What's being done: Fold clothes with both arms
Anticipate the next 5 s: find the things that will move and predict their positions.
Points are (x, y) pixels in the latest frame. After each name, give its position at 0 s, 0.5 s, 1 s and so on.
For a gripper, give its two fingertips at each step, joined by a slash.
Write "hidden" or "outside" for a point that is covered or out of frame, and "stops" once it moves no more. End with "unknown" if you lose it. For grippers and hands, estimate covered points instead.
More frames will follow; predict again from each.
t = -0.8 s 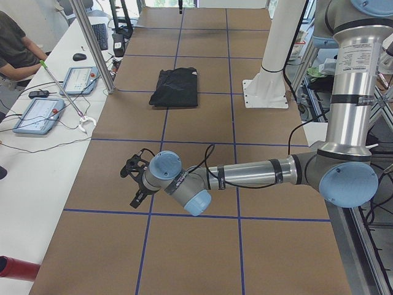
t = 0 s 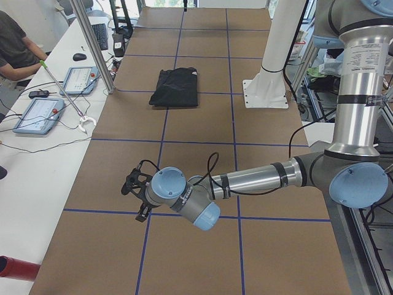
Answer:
robot's left gripper: (141, 212)/(152, 191) (134, 214)/(146, 193) (139, 220)/(152, 201) (164, 213)/(175, 194) (175, 205)/(184, 185) (175, 207)/(184, 187) (177, 213)/(185, 192) (178, 215)/(186, 194) (178, 215)/(186, 194) (178, 214)/(183, 192) (178, 213)/(182, 192)
robot's right gripper: (187, 12)/(187, 7) (187, 10)/(187, 6) (190, 6)/(191, 2) (197, 5)/(198, 0) stops

